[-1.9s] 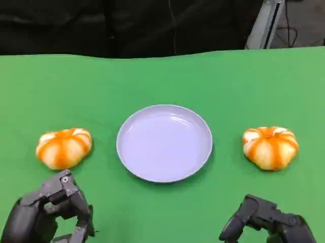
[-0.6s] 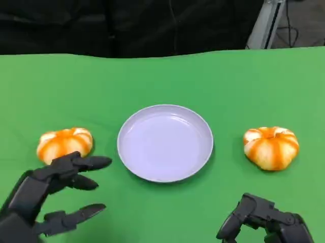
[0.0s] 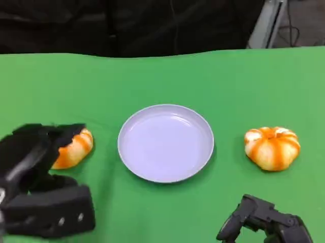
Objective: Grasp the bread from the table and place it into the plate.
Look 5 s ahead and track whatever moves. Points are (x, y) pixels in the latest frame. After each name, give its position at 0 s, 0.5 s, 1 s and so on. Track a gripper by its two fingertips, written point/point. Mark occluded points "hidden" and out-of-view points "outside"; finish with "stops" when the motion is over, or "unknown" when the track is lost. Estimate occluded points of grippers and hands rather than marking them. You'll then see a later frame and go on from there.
orange striped bread bun: (64, 148) (64, 148) (64, 148) (64, 148) (64, 152) (65, 152) (81, 134) (85, 130) (85, 131) (110, 108) (114, 103)
left gripper: (77, 183)/(86, 126) (71, 170)/(73, 125) (70, 167)/(73, 130) (69, 165)/(74, 135) (69, 160)/(75, 140) (69, 158)/(76, 141) (87, 146)/(91, 125) (91, 144)/(95, 120) (91, 144)/(95, 121) (114, 124)/(119, 98) (118, 120)/(125, 94)

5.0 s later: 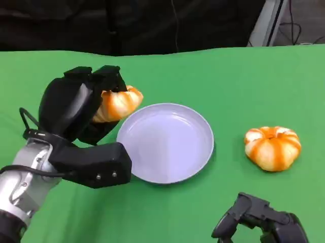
orange striped bread bun: (114, 103) (154, 115) (153, 114) (153, 115) (156, 116) (159, 117) (163, 119) (167, 128) (164, 134) stops
left gripper: (118, 120)/(125, 94) (154, 132)/(165, 106) (152, 131)/(164, 105) (153, 131)/(165, 105) (155, 132)/(167, 106) (159, 133)/(170, 107) (162, 135)/(174, 109) (165, 144)/(178, 120) (162, 150)/(175, 125) stops

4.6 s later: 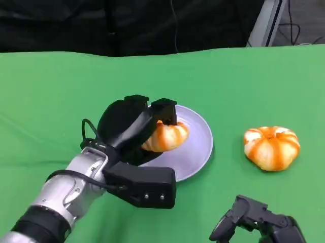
orange striped bread bun: (162, 135) (162, 135) (162, 135) (160, 140) (168, 154) (167, 158) stops
left gripper: (161, 152)/(174, 126) (161, 152)/(174, 126) (161, 152)/(174, 126) (159, 158)/(171, 130) (161, 170)/(183, 124) (165, 166)/(185, 107) (168, 161)/(187, 102) (157, 162)/(172, 117) (113, 168)/(134, 159) (92, 192)/(107, 198) (90, 209)/(96, 219)

